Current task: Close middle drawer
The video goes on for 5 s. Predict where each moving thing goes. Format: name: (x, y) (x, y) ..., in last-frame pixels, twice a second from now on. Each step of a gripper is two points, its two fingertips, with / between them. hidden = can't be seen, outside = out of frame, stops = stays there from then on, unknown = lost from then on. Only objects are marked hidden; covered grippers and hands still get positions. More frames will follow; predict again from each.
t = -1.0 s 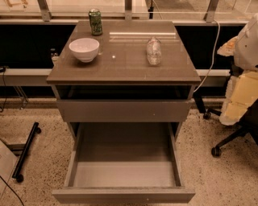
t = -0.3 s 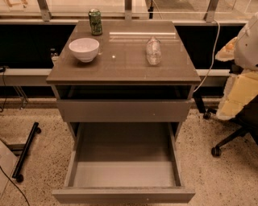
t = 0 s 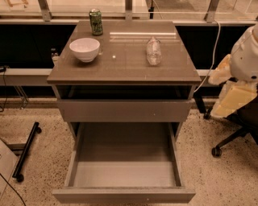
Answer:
robot gripper: (210, 80)/(214, 115) (208, 114)/(211, 124) (211, 141)/(213, 146) (209, 148)/(212, 154) (208, 156)/(210, 162) (199, 161)/(201, 167) (189, 169)/(191, 174) (184, 178)/(186, 182) (178, 187)/(181, 191) (176, 191)/(178, 195) (175, 194)/(176, 198)

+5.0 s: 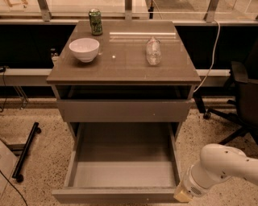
gray drawer: (124, 162) (124, 162) (124, 159) (124, 155) (124, 150) (124, 147) (124, 147) (124, 143) (124, 139) (124, 135) (124, 131)
robot gripper: (175, 194)/(176, 198) (172, 196)/(174, 200) (172, 196)/(174, 199) (173, 193)/(175, 197) (173, 191)/(175, 194) (172, 187)/(174, 191) (170, 182)/(172, 185) (165, 173)/(167, 176) (161, 164)/(162, 167) (159, 157)/(160, 159) (159, 152)/(159, 154)

